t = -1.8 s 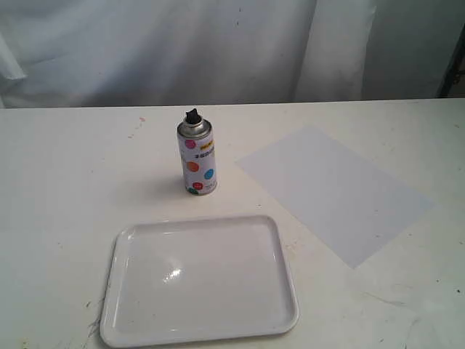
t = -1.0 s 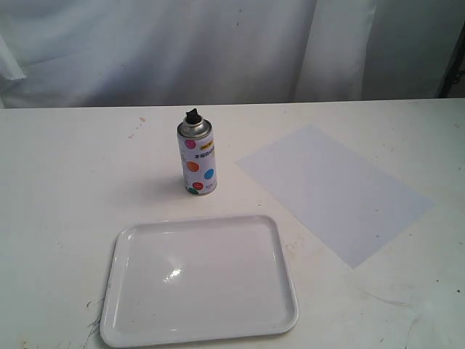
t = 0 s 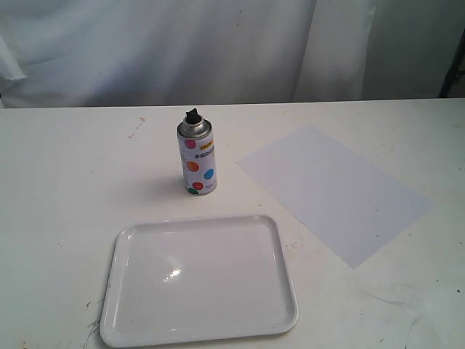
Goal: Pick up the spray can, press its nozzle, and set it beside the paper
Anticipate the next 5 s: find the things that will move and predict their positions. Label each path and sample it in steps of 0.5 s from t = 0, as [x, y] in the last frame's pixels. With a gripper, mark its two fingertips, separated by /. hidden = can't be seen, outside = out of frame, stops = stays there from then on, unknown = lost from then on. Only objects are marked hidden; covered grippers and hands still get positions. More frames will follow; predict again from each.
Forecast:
robot's left gripper: outside outside [76, 184]/[76, 184] [84, 188]/[102, 190] [136, 171]/[168, 186] [142, 160]/[173, 171] [147, 144]/[187, 159] [172, 156]/[208, 174] [188, 147]/[223, 167] [194, 142]/[228, 161] [198, 143]/[219, 152]

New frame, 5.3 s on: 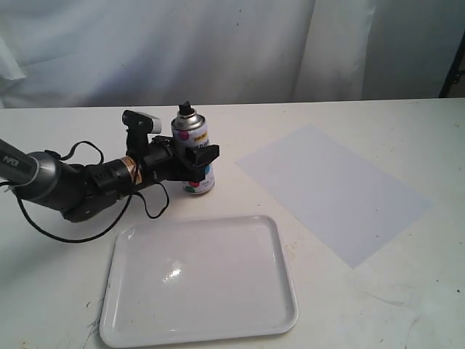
spray can with colorful dots: [193, 151] [183, 127] [204, 116] [224, 105] [243, 109] [262, 124] [262, 130] [272, 115] [275, 135] [280, 143] [278, 130]
robot's left gripper: [195, 143]/[217, 151] [187, 119]/[210, 137] [203, 94]/[222, 125] [215, 90]/[233, 124] [261, 93]/[279, 128] [256, 101]/[272, 135] [258, 108]/[272, 142] [266, 91]/[279, 126] [273, 112]/[284, 146] [280, 118]/[287, 152] [273, 106]/[284, 138]
robot's right gripper: outside outside outside outside outside outside outside [428, 132]/[428, 132] [392, 130]/[392, 130] [334, 132]/[334, 132] [310, 132]/[310, 132]

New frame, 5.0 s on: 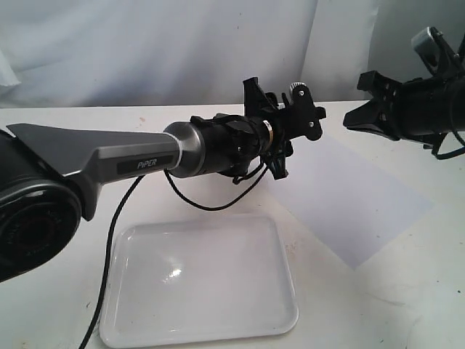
spray can with colorful dots: [278, 130] [284, 133] [282, 139] [280, 139] [279, 132] [281, 135] [284, 137] [289, 139] [277, 123] [233, 83] [198, 94]
robot's left gripper: [273, 106]/[284, 138] [283, 112]/[294, 144] [282, 124]/[292, 155] [277, 122]/[287, 154] [275, 114]/[286, 146] [275, 116]/[286, 147] [284, 120]/[296, 152] [285, 120]/[296, 152] [263, 105]/[283, 133] [226, 73]/[257, 95] [189, 82]/[225, 105]
robot's right gripper: [310, 132]/[310, 132] [304, 122]/[304, 122] [288, 131]/[288, 131] [292, 135]/[292, 135] [282, 146]/[282, 146] [299, 129]/[299, 129] [298, 129]/[298, 129] [298, 129]/[298, 129] [328, 116]/[328, 116] [395, 80]/[395, 80] [442, 129]/[442, 129]

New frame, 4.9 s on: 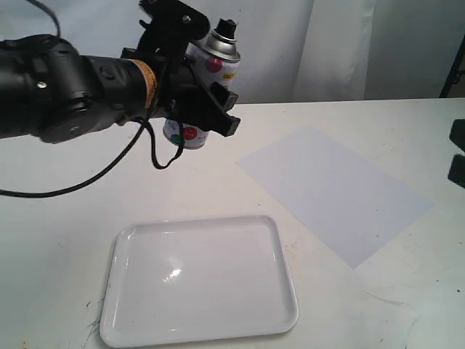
spray can with colorful dots: [203, 89] [175, 114] [166, 161] [170, 207] [202, 220] [208, 237] [215, 234] [222, 223] [226, 221] [236, 216] [251, 208]
robot's left gripper: [197, 79]/[232, 102] [172, 103]/[210, 124] [160, 149]/[197, 172] [184, 182]/[216, 216] [212, 195]/[239, 231] [217, 211]/[244, 244] [226, 207]/[253, 235] [231, 201]/[258, 230] [235, 196]/[262, 223] [240, 204]/[266, 234] [252, 187]/[278, 217]
robot's right gripper: [421, 135]/[421, 135] outside outside outside outside outside stops

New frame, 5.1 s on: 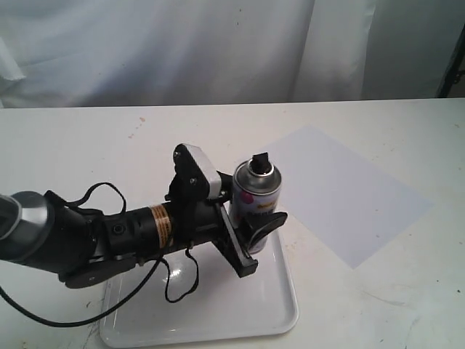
spray can with colorful dots: [254, 207] [242, 202] [251, 220] [250, 222] stops
robot's left gripper: [261, 186]/[285, 218] [248, 185]/[269, 211] [261, 199]/[279, 230] [259, 206]/[277, 235] [260, 207]/[278, 236] [261, 208]/[278, 236] [264, 210]/[281, 239] [264, 210]/[281, 238] [261, 208]/[280, 232] [261, 206]/[280, 231] [264, 208]/[281, 236]

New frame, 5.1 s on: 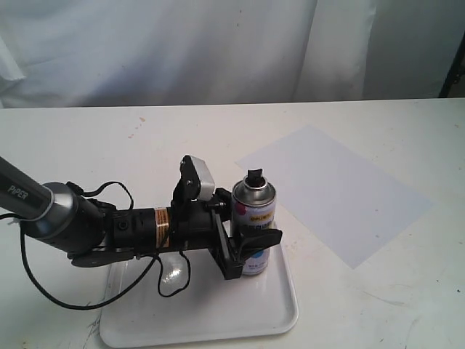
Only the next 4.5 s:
robot's left gripper: [264, 207]/[281, 236] [259, 200]/[280, 232] [248, 183]/[270, 220] [241, 174]/[264, 213] [227, 155]/[245, 183] [202, 166]/[202, 166] [155, 148]/[155, 148] [55, 137]/[55, 137] outside outside

